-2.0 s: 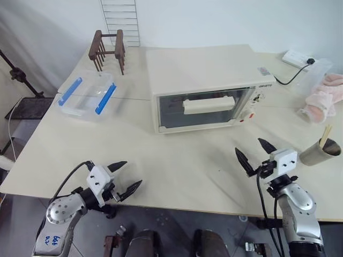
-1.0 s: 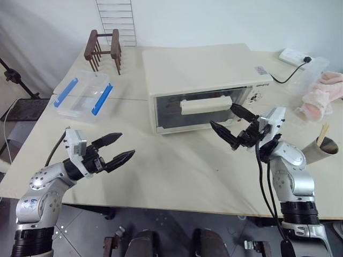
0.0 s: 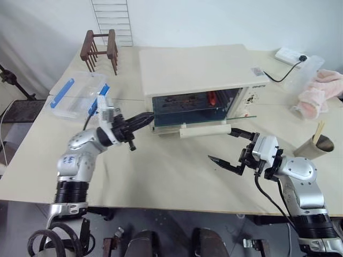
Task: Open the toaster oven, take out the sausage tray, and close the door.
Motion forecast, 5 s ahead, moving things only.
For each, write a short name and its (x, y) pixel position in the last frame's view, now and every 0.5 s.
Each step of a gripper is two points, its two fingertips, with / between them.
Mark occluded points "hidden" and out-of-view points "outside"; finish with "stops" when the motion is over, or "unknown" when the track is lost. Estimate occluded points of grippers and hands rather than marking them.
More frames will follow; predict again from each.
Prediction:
white toaster oven: (200, 88) (207, 88) (203, 88) (205, 88) (198, 88) (197, 88) (194, 87) (193, 85) (193, 85) (199, 87) (202, 87)
glass oven door with white handle: (200, 126) (206, 137) (200, 148) (200, 150) (195, 151) (194, 151) (193, 152) (190, 148) (189, 147) (192, 147) (195, 147)
ridged metal baking tray: (189, 101) (194, 101) (191, 101) (193, 100) (186, 101) (186, 100) (184, 100) (183, 101) (185, 114) (194, 132) (191, 137)
red sausage: (211, 96) (217, 97) (214, 97) (216, 96) (210, 96) (210, 97) hidden (207, 97) (212, 111) (225, 130) (218, 128)
left gripper: (154, 113)/(155, 116) (169, 128)/(170, 130) (174, 144)/(174, 146) (166, 135)/(171, 148) (132, 128)/(148, 145) (131, 126)/(148, 142) (145, 121)/(160, 140) (148, 102)/(164, 121) (148, 100)/(165, 118) (143, 115)/(157, 130) (162, 132)/(162, 135)
right gripper: (207, 156)/(225, 130) (233, 166)/(251, 144) (245, 152)/(268, 129) (200, 125)/(220, 101) (185, 116)/(191, 97) (185, 111)/(185, 102) (183, 109)/(182, 105) (181, 109)/(181, 106) (182, 127)/(182, 124) (191, 147)/(191, 143) (189, 152)/(189, 149)

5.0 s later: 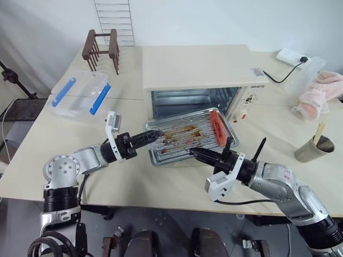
white toaster oven: (202, 87) (200, 87) (200, 87) (198, 87) (199, 87) (198, 87) (199, 87) (205, 87) (211, 88) (216, 89) (222, 90)
glass oven door with white handle: (195, 147) (193, 146) (194, 146) (192, 147) (192, 147) (191, 147) (197, 134) (199, 108) (204, 108) (210, 109) (215, 110)
ridged metal baking tray: (191, 137) (185, 138) (178, 143) (149, 152) (115, 158) (90, 148) (81, 147) (92, 150) (135, 157) (179, 163) (202, 167)
red sausage: (218, 128) (205, 130) (199, 133) (175, 136) (136, 137) (99, 127) (92, 130) (106, 133) (154, 145) (202, 157) (230, 164)
left gripper: (162, 132)/(162, 135) (166, 134)/(165, 139) (161, 141)/(160, 145) (132, 154)/(132, 157) (100, 165)/(102, 168) (81, 161)/(84, 164) (73, 161)/(76, 163) (81, 162)/(84, 164) (121, 161)/(122, 164) (161, 160)/(161, 163) (184, 160)/(184, 162)
right gripper: (189, 152)/(189, 149) (188, 153)/(187, 149) (191, 166)/(193, 148) (216, 162)/(217, 148) (235, 151)/(236, 149) (226, 159)/(227, 157) (226, 139)/(227, 137) (235, 110)/(236, 107) (247, 147)/(253, 134) (259, 185)/(269, 162) (265, 203)/(278, 176)

